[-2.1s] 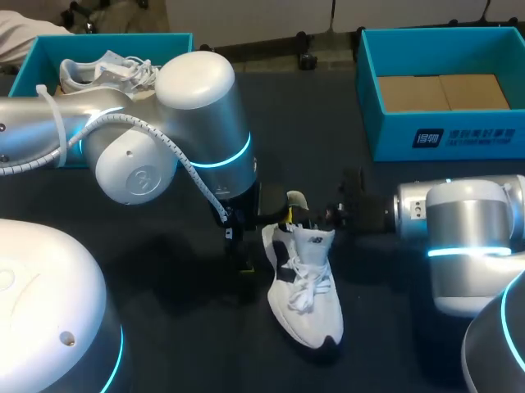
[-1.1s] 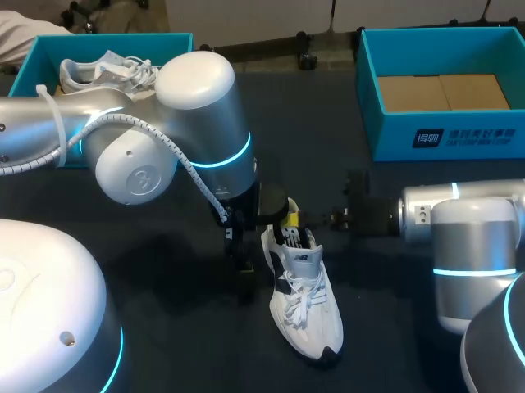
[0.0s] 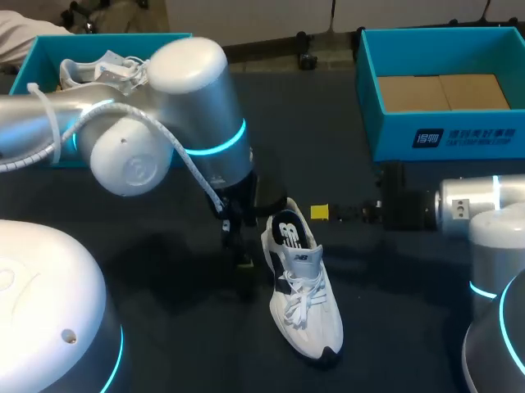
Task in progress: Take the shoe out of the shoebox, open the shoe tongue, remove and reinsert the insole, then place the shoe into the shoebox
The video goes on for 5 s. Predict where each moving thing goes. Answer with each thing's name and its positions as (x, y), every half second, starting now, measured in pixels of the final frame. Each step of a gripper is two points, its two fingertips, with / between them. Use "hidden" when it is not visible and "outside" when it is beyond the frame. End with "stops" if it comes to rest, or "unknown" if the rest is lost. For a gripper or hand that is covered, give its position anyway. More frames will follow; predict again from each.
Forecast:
robot's left gripper: (252, 227)/(248, 264) (227, 203)/(215, 236) (191, 166)/(175, 196) (177, 155)/(160, 186) (164, 135)/(142, 164) (163, 127)/(141, 153) (160, 123)/(136, 150) (155, 124)/(132, 150) (161, 127)/(137, 152) (162, 130)/(130, 154) (160, 129)/(128, 153)
robot's right gripper: (312, 214)/(322, 215) (324, 210)/(336, 209) (327, 199)/(344, 200) (326, 181)/(353, 189) (310, 182)/(347, 192) (293, 194)/(322, 199) (269, 204)/(291, 206) (270, 212)/(280, 213) (269, 214)/(282, 215) (268, 219)/(286, 219) (274, 223)/(285, 223)

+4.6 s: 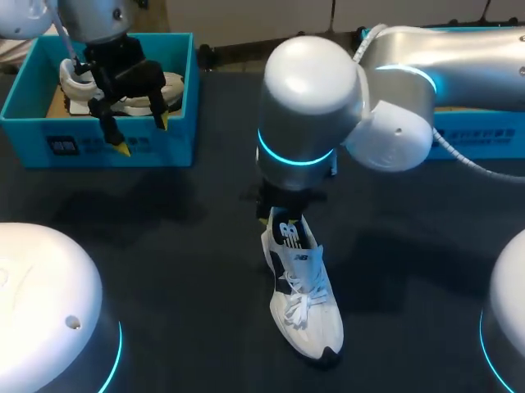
robot's right gripper: (266, 221)/(285, 221) (276, 222)/(285, 222) (284, 226)/(288, 226) (283, 225)/(283, 225) (281, 225)/(281, 225) (285, 227)/(285, 227) (289, 225)/(289, 225) (292, 232)/(292, 232) (296, 230)/(296, 230) (297, 237)/(297, 237) (294, 230)/(294, 230)

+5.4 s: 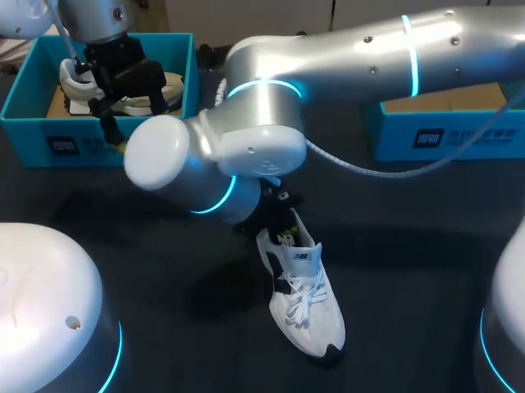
robot's right gripper: (294, 229)/(294, 229) (299, 236)/(299, 236) (294, 239)/(294, 239) (294, 248)/(294, 248) (294, 242)/(294, 242) (293, 246)/(305, 242) (280, 257)/(317, 246) (280, 258)/(324, 246) (280, 260)/(326, 250) (286, 270)/(334, 263) (288, 290)/(339, 287)

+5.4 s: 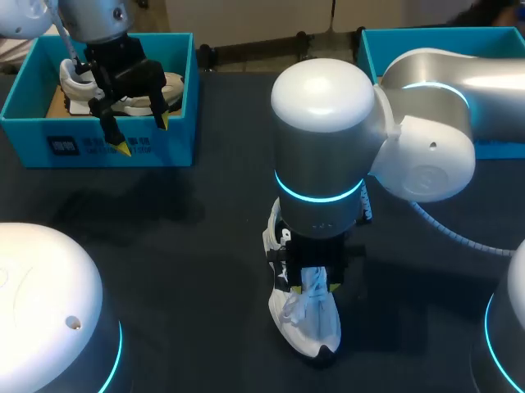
robot's right gripper: (301, 291)/(326, 289) (301, 267)/(309, 266) (297, 254)/(307, 252) (290, 257)/(307, 253) (289, 249)/(304, 245) (279, 230)/(302, 214) (274, 226)/(293, 189) (278, 221)/(275, 181) (272, 214)/(262, 176) (280, 220)/(269, 183) (289, 222)/(277, 187)

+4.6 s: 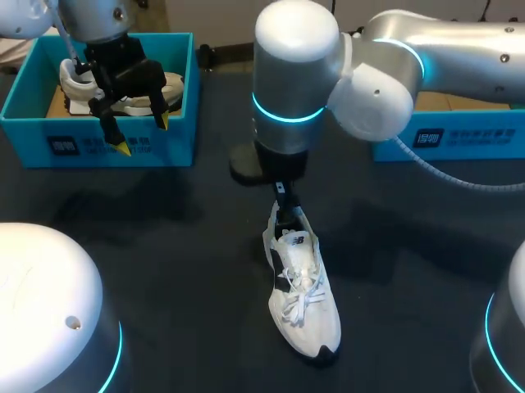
white sneaker with black trim: (302, 280) (302, 280) (302, 280) (302, 280) (299, 280) (300, 265) (311, 229) (336, 192) (385, 137) (397, 111) (437, 80)
robot's right gripper: (282, 221)/(272, 184) (288, 221)/(276, 186) (284, 228)/(272, 193) (286, 225)/(276, 193) (281, 219)/(277, 207) (285, 204)/(283, 198) (300, 154)/(298, 148) (322, 134)/(320, 128) (358, 71)/(356, 66) (376, 53)/(374, 48) (410, 21)/(407, 16)

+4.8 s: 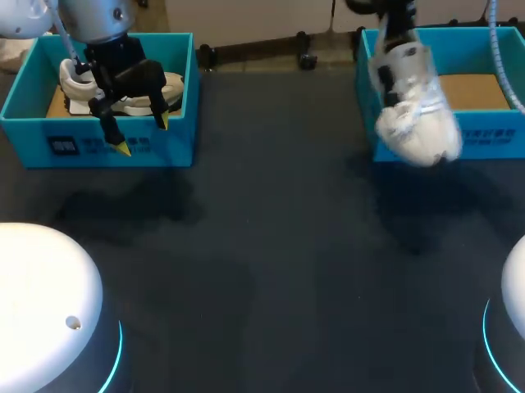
white sneaker with black trim: (415, 97) (471, 56) (491, 43) (484, 46) (465, 47) (461, 42) (458, 39) (450, 36) (454, 37) (461, 49) (456, 62)
robot's right gripper: (389, 38)/(387, 32) (430, 5)/outside outside (472, 5)/(470, 0) (488, 7)/(489, 3) (503, 9)/(506, 5) (518, 22)/(523, 20) (517, 32)/(523, 30) (520, 33)/outside outside (521, 59)/outside

